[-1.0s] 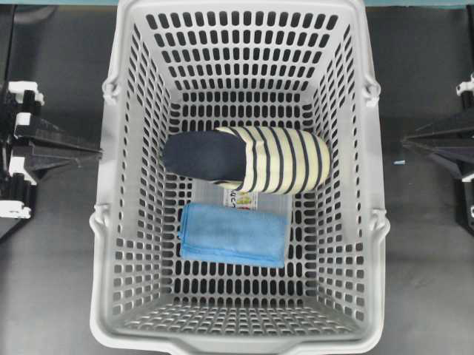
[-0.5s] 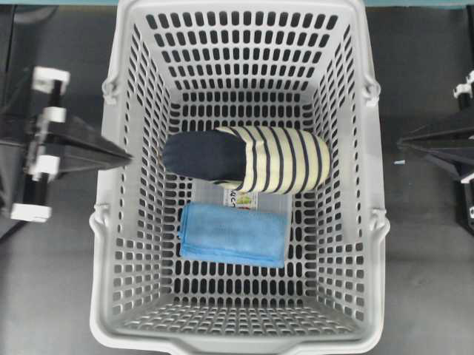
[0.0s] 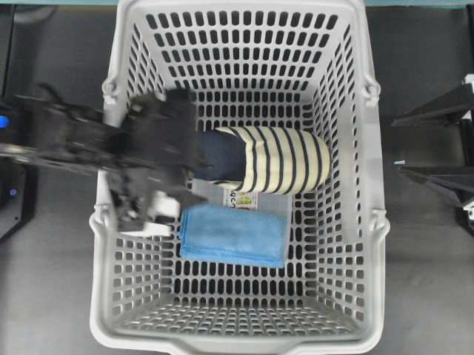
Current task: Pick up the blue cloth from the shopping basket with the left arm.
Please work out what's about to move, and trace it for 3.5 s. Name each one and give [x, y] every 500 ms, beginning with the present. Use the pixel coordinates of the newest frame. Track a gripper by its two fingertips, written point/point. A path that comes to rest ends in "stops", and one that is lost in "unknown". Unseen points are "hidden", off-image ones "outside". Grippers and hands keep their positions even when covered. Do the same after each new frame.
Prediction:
blue cloth: [233, 234] [233, 235] [233, 236] [236, 230] [240, 216] [238, 212] stops
robot's left gripper: [232, 163]/[228, 206] [269, 204]/[262, 258] [267, 214]/[261, 259] [273, 225]/[272, 238] [286, 199]/[285, 214] [280, 199]/[279, 214] stops

